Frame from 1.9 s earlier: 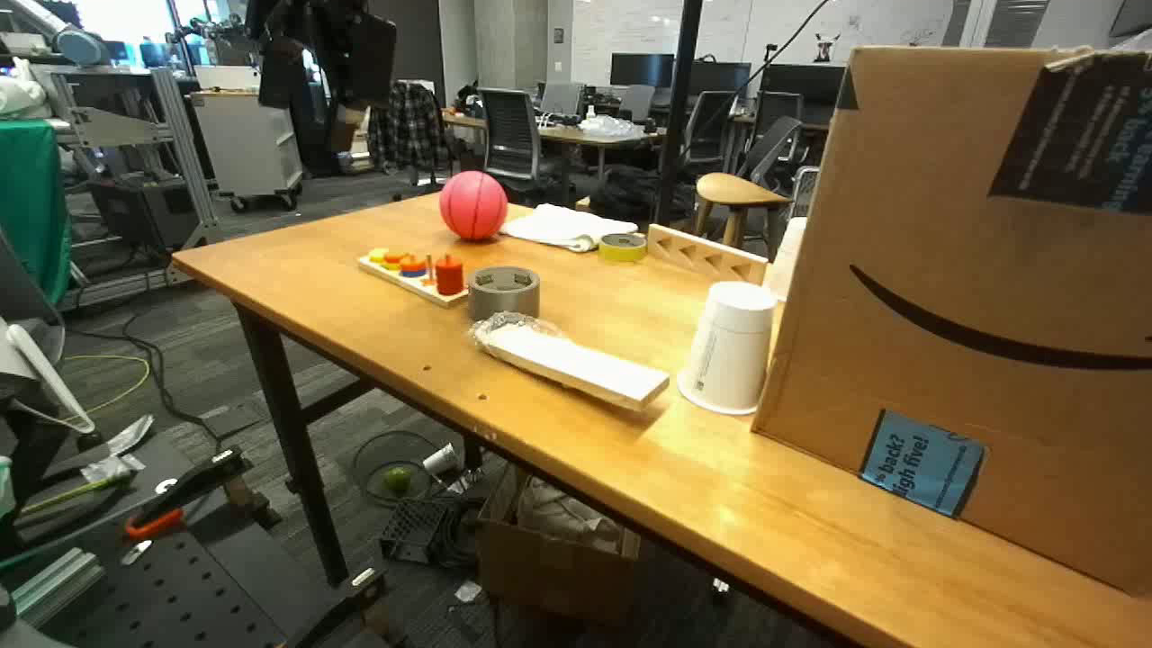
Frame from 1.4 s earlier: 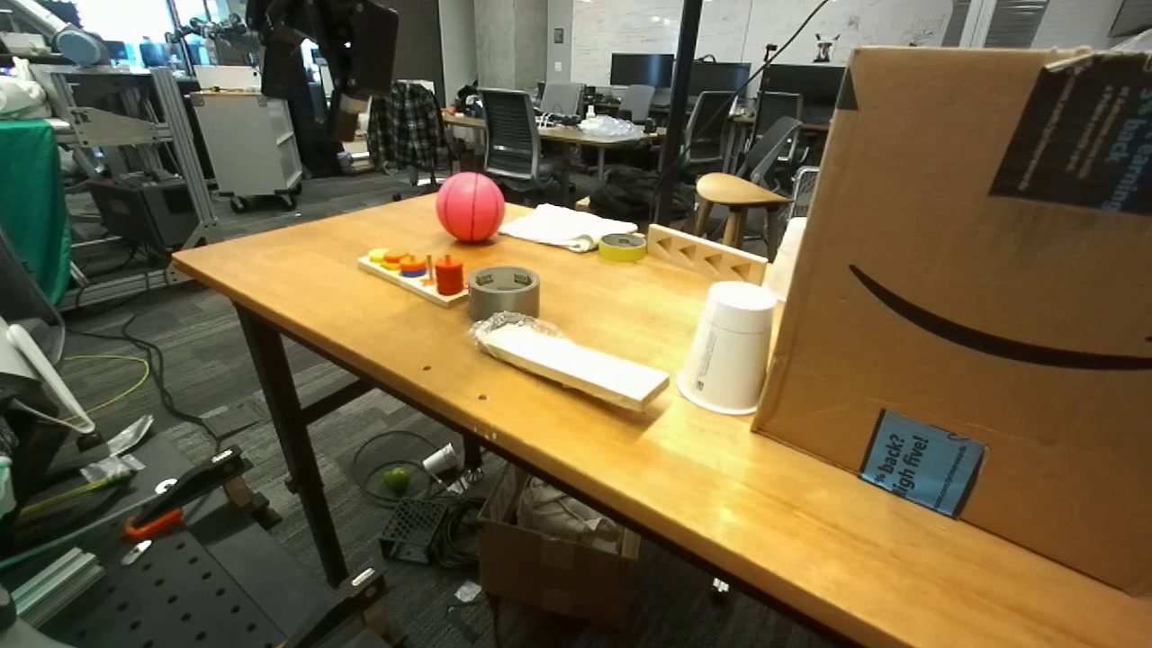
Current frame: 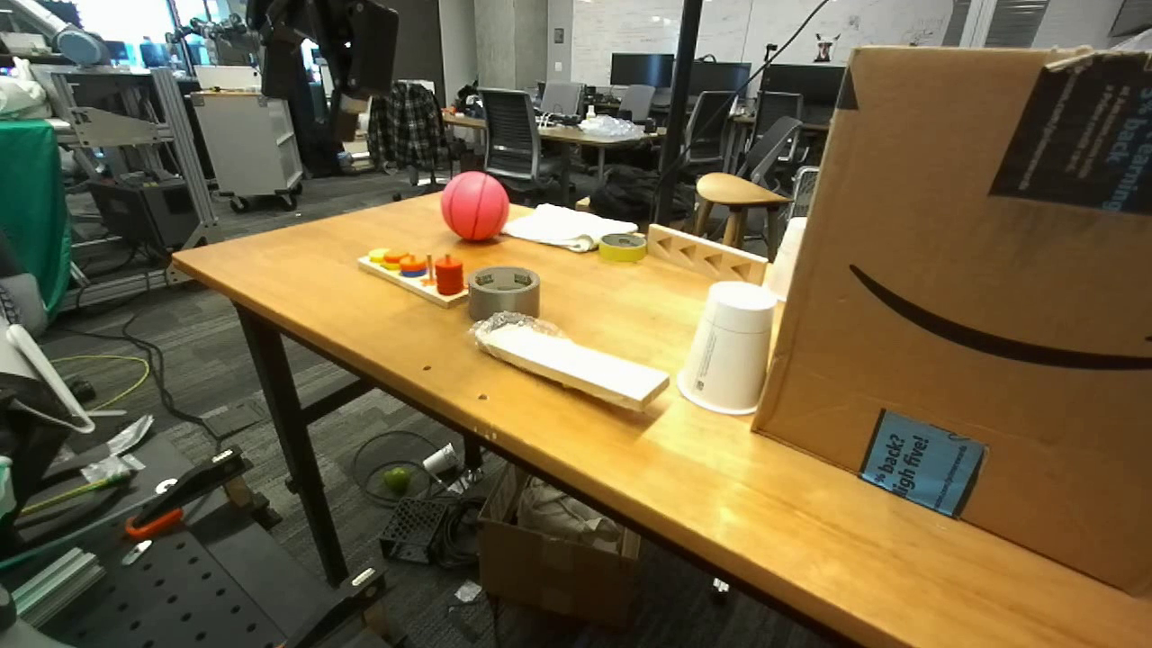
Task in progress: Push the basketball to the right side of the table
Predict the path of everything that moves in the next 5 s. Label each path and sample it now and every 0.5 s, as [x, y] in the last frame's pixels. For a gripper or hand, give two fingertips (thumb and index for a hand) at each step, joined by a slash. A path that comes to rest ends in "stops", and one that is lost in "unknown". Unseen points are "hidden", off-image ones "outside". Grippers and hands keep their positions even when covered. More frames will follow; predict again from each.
human hand holding controller on the right: outside outside outside outside outside outside [112, 247]/[139, 243] [121, 262]/[151, 259] [135, 291]/[166, 292] [148, 313]/[178, 316] [159, 328]/[189, 331]
human hand on the left: outside outside outside outside outside [10, 279]/[12, 288] [25, 270]/[27, 282] [33, 266]/[34, 279] stops
gripper: [341, 142]/[281, 104] [341, 142]/[281, 104] [341, 142]/[281, 104] [341, 143]/[281, 105] [334, 126]/[267, 101] [313, 98]/[245, 89] [334, 91]/[271, 89] [356, 107]/[300, 105] [386, 126]/[335, 122] [415, 152]/[369, 146] [417, 170]/[374, 161]

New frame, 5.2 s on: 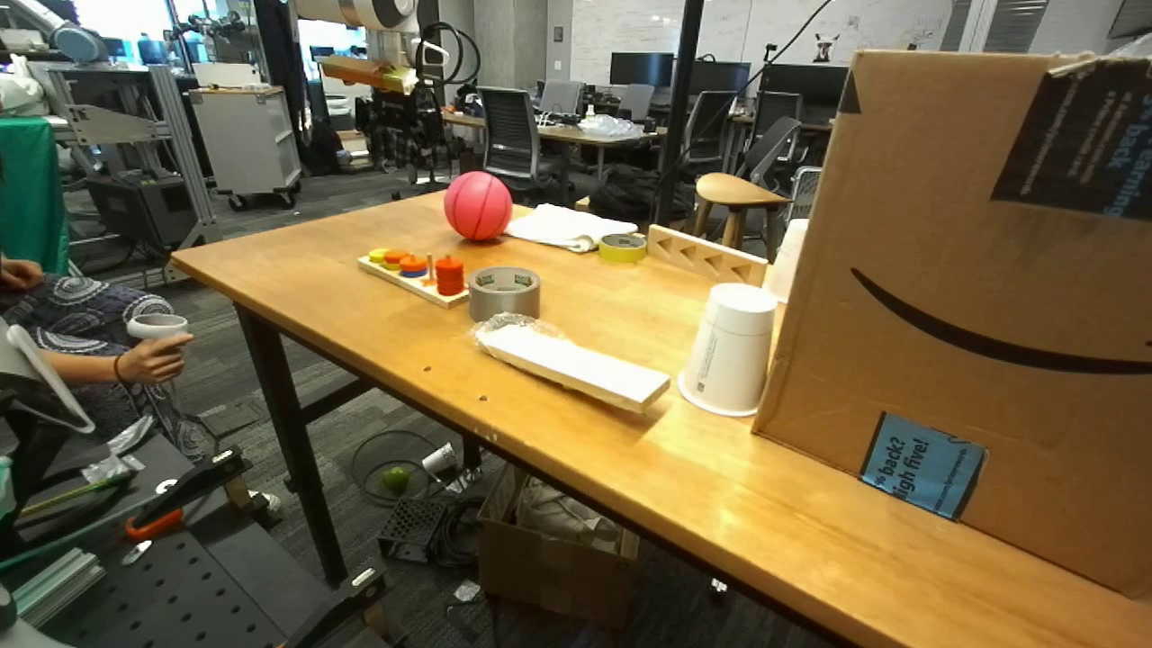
pink basketball: [477, 205] [479, 206] [513, 211] [533, 223] [500, 230] [464, 229] [486, 223] [493, 224] [484, 229] [474, 238] [504, 239]
human hand holding controller on the right: [162, 333]/[193, 337] [135, 369]/[164, 374] outside outside outside outside [16, 256]/[45, 254] [52, 268]/[85, 267] [82, 297]/[114, 299] [49, 340]/[77, 349] outside
gripper: [422, 168]/[380, 159] [448, 182]/[408, 174] [511, 178]/[473, 173] [617, 88]/[575, 102] [529, 60]/[484, 69] [365, 124]/[315, 122] [284, 163]/[229, 159] [289, 159]/[231, 154] [328, 160]/[274, 154] [383, 185]/[335, 177] [441, 220]/[396, 211]

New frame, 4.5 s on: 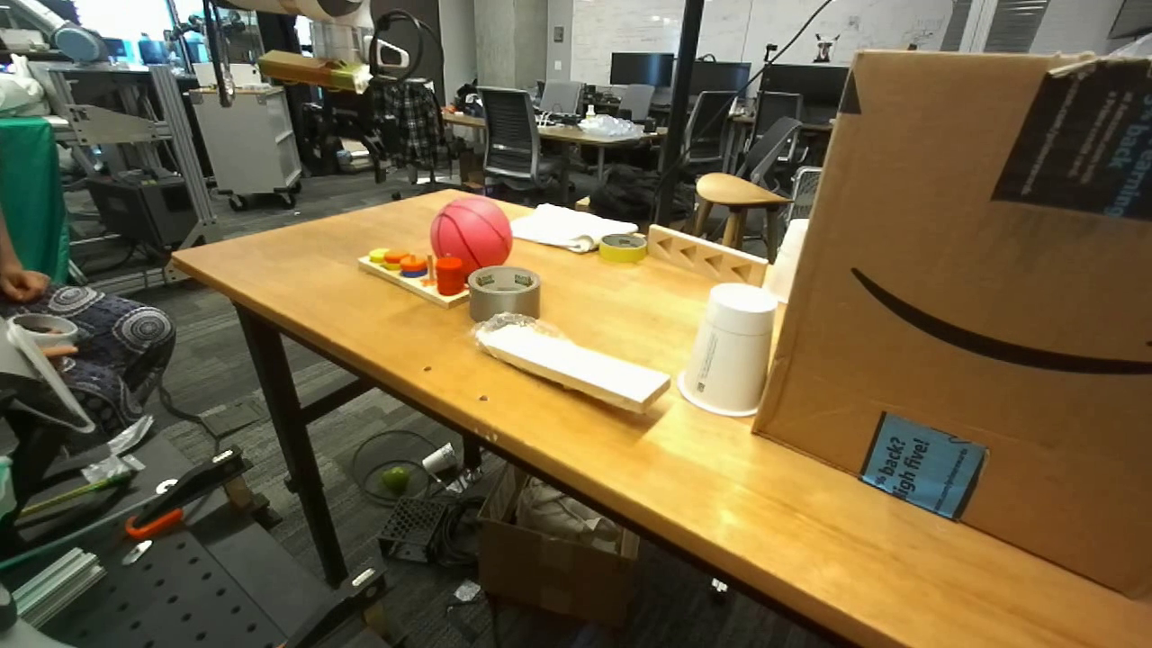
pink basketball: [472, 238] [502, 239] [532, 240] [561, 240] [570, 230] [540, 220] [515, 214] [509, 213] [528, 215] [540, 219] [544, 220]
human hand holding controller on the right: [49, 340]/[77, 349] outside outside outside outside outside outside [56, 277]/[89, 278] [112, 290]/[144, 290] [139, 311]/[171, 312] [148, 324]/[178, 324]
gripper: [380, 182]/[331, 174] [437, 219]/[392, 210] [512, 203]/[466, 203] [599, 130]/[550, 150] [452, 173]/[404, 179] [365, 177]/[315, 180] [349, 179]/[298, 180] [348, 171]/[297, 172] [345, 169]/[296, 168] [374, 169]/[327, 168] [421, 172]/[377, 172]

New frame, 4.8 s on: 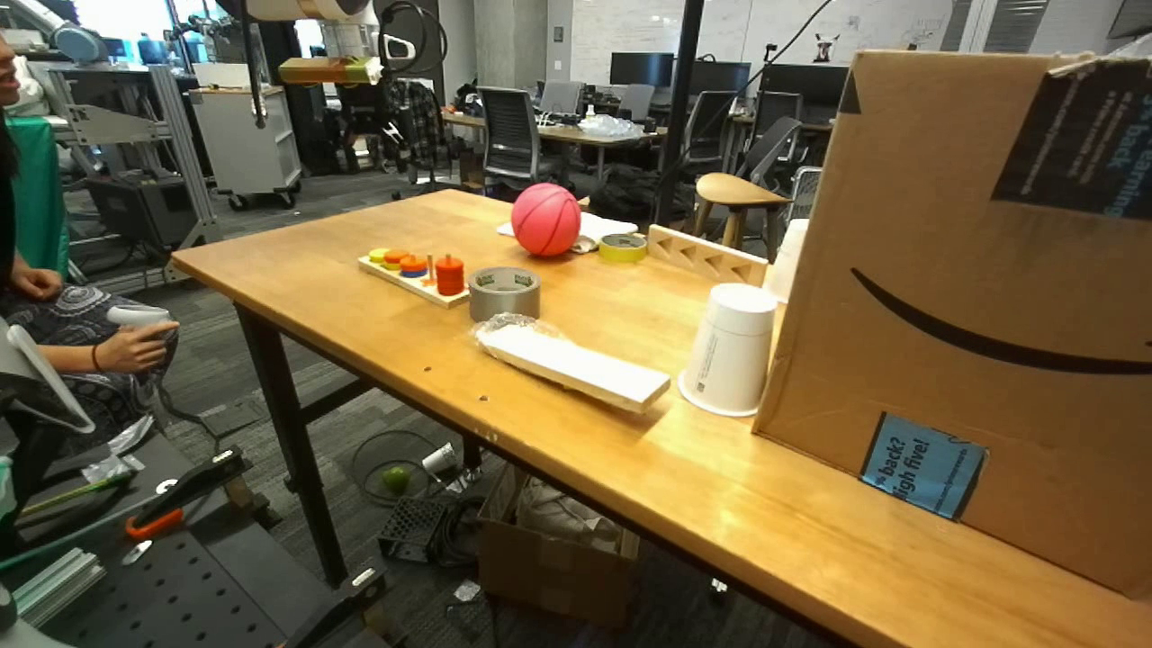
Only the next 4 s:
pink basketball: [545, 220] [542, 220] [538, 220] [551, 223] [631, 239] [711, 256] [737, 262] [725, 260] [702, 254]
human hand on the left: [58, 281]/[52, 295] [56, 282]/[50, 297] [54, 283]/[48, 299] [51, 284]/[45, 300] [43, 280]/[38, 294] [36, 276]/[30, 289] stops
gripper: [402, 172]/[357, 172] [443, 173]/[400, 173] [476, 191]/[434, 191] [529, 206]/[488, 206] [639, 192]/[597, 200] [655, 130]/[605, 152] [525, 119]/[477, 143] [451, 147]/[405, 165] unknown

